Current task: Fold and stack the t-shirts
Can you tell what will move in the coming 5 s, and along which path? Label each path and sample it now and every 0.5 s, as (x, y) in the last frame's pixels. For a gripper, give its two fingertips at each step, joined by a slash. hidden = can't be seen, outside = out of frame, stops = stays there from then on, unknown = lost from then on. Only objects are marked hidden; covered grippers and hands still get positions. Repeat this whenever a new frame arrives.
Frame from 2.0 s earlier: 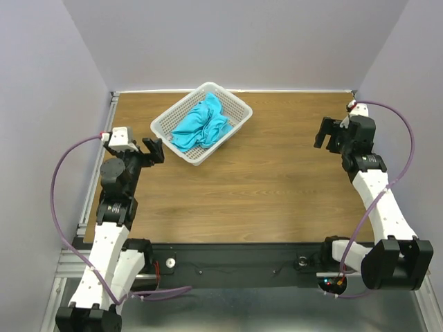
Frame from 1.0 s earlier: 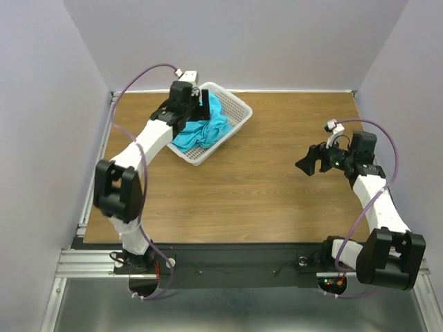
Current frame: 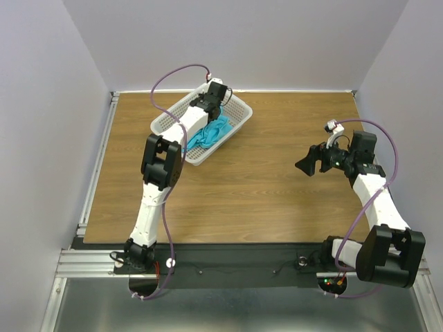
turquoise t-shirt: (204, 126) (205, 100) (206, 83) (221, 85) (247, 111) (253, 158) (258, 172) stops
white plastic basket: (201, 123) (201, 123) (201, 123) (201, 123) (201, 123) (201, 123) (201, 123) (198, 124) (176, 128) (154, 132) (137, 131)
left gripper: (215, 115)/(217, 116) (201, 67)/(204, 70) (201, 6)/(203, 8) outside outside (277, 112)/(278, 119) (272, 110)/(264, 139) (246, 109)/(234, 133) (220, 119)/(214, 135) (194, 130)/(194, 138) (175, 134)/(178, 136)

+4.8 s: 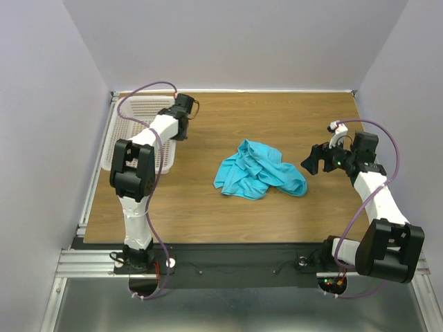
turquoise t-shirt: (258, 172) (258, 172) (258, 172) (258, 172) (258, 172) (258, 172) (258, 172) (258, 171) (254, 165) (252, 159) (252, 158)
white plastic basket: (139, 134) (133, 126) (127, 118) stops
left gripper: (177, 137)/(181, 139) (170, 128)/(173, 130) (162, 119)/(165, 121) (162, 110)/(170, 111) (197, 118)/(201, 128) (255, 137)/(246, 163) (261, 134)/(255, 160) (259, 150)/(257, 154) (265, 124)/(263, 128) (266, 112)/(266, 115) (265, 109)/(265, 113)
right gripper: (300, 164)/(314, 174) (300, 164)/(314, 174) (300, 165)/(314, 174) (298, 166)/(313, 177) (297, 169)/(312, 180) (297, 173)/(311, 183) (297, 173)/(311, 183) (297, 173)/(312, 183) (298, 172)/(313, 182) (295, 156)/(315, 165) (284, 150)/(301, 156)

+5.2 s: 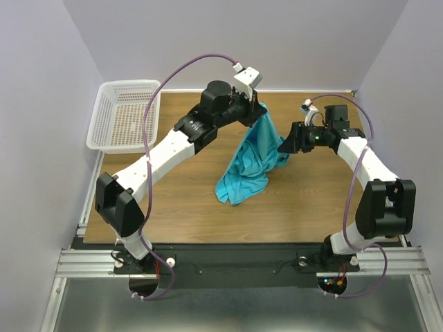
turquoise t-shirt: (252, 158) (251, 158) (262, 138) (237, 120) (247, 150) (260, 173) (261, 174) (261, 174) (261, 174) (262, 175) (266, 175)
left gripper: (265, 109)/(265, 112) (254, 114)/(253, 118) (229, 102)/(229, 104) (206, 62)/(205, 66) (241, 83)/(240, 87) (254, 109)/(256, 117) (227, 85)/(238, 103) (205, 154)/(219, 176) (205, 174)/(217, 195) (209, 187)/(211, 190) (197, 156)/(201, 162)
right gripper: (278, 149)/(293, 153) (284, 146)/(286, 148) (298, 104)/(300, 107) (303, 99)/(304, 102) (302, 128)/(305, 131) (304, 153)/(309, 158) (307, 154)/(316, 163) (303, 170)/(305, 193) (304, 176)/(305, 197) (310, 198)/(312, 201) (329, 200)/(333, 206)

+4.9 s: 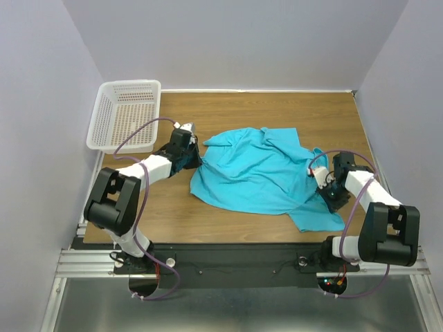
turquoise t-shirt: (266, 174) (268, 175) (268, 176) (268, 176) (270, 174) (272, 172) (273, 169) (274, 167) stops
left gripper: (200, 160)/(201, 163) (187, 140)/(199, 159) (186, 159)/(203, 181) (189, 168)/(206, 191) (193, 170)/(211, 194) (198, 164)/(214, 188) (204, 145)/(215, 170) (211, 126)/(216, 152) (221, 110)/(220, 136) (233, 105)/(226, 129) (222, 129)/(219, 131)
right gripper: (330, 209)/(332, 212) (324, 164)/(337, 185) (312, 125)/(308, 150) (298, 110)/(290, 134) (303, 114)/(300, 126) (309, 117)/(311, 120) (309, 114)/(313, 116) (309, 111)/(316, 112) (306, 121)/(315, 125) (298, 171)/(308, 177) (298, 174)/(308, 181)

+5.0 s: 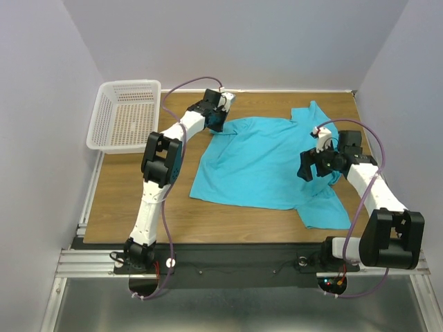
turquoise t-shirt: (274, 165) (271, 163) (262, 157) (258, 155) (260, 156) (265, 159) (273, 163) (278, 166) stops
left gripper: (221, 129)/(219, 131) (217, 112)/(215, 115) (209, 101)/(206, 117) (200, 123)/(201, 147) (195, 143)/(200, 168) (192, 145)/(200, 169) (192, 136)/(200, 159) (195, 113)/(205, 136) (191, 106)/(202, 129) (193, 105)/(205, 128) (208, 123)/(218, 147)
right gripper: (298, 174)/(308, 181) (301, 185)/(311, 191) (321, 153)/(321, 173) (323, 151)/(318, 178) (325, 176)/(323, 193) (335, 193)/(337, 199) (348, 160)/(344, 178) (351, 124)/(338, 148) (343, 95)/(332, 119) (334, 100)/(324, 123) (329, 97)/(320, 121)

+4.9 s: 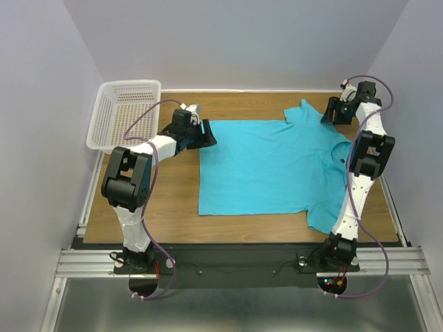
turquoise t-shirt: (278, 166) (279, 167) (276, 169) (272, 171) stops
left gripper: (206, 120)/(216, 143) (215, 136)/(224, 160) (205, 135)/(215, 160) (195, 134)/(205, 159) (189, 132)/(199, 157) (188, 131)/(199, 157) (188, 133)/(200, 158) (188, 134)/(200, 159) (188, 136)/(200, 161) (188, 138)/(200, 163) (189, 130)/(198, 151)
right gripper: (330, 98)/(321, 122) (325, 93)/(316, 116) (315, 91)/(305, 113) (305, 90)/(295, 110) (301, 101)/(296, 114) (308, 114)/(307, 123) (318, 103)/(312, 124) (317, 91)/(309, 111) (312, 102)/(308, 115) (307, 113)/(306, 118) (305, 109)/(305, 113)

